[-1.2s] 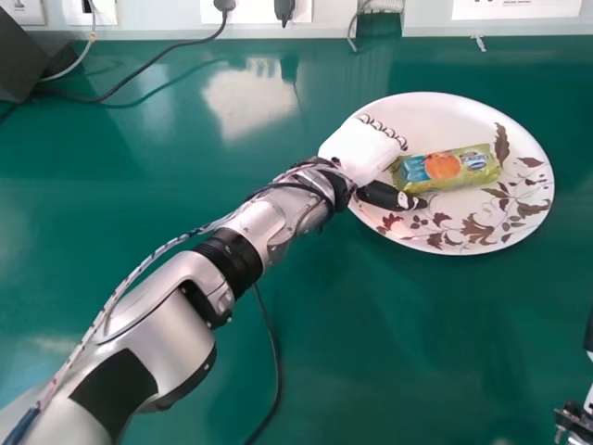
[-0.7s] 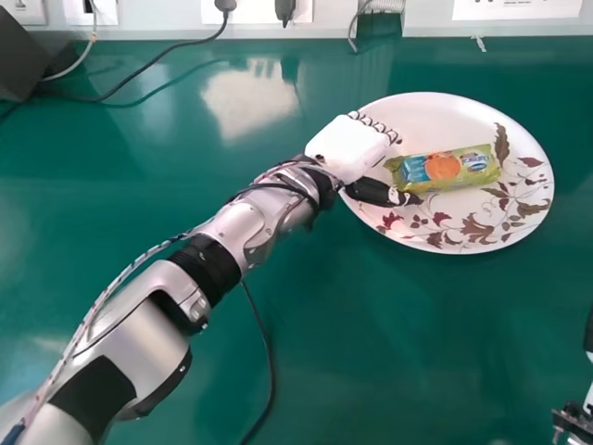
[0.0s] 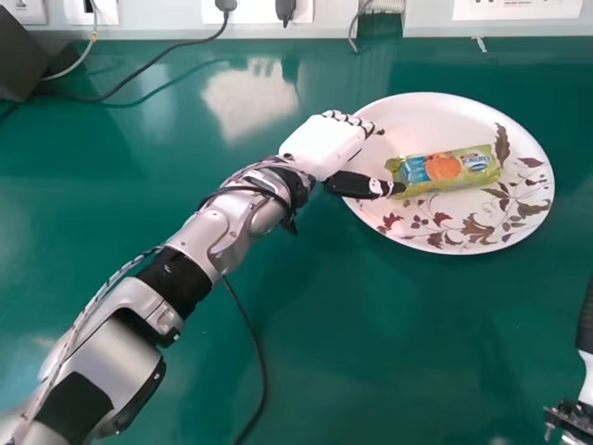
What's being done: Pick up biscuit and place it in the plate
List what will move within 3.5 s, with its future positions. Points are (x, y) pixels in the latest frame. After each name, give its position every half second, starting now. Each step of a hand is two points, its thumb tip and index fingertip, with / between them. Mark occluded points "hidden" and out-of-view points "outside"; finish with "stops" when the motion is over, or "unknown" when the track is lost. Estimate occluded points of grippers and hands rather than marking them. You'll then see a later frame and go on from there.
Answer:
left robot hand: (404, 187)/(383, 133) (399, 173)/(375, 117) (386, 153)/(367, 103) (368, 128)/(357, 90) (349, 104)/(347, 77) (295, 75)/(323, 67) (239, 54)/(297, 56) (208, 51)/(277, 56)

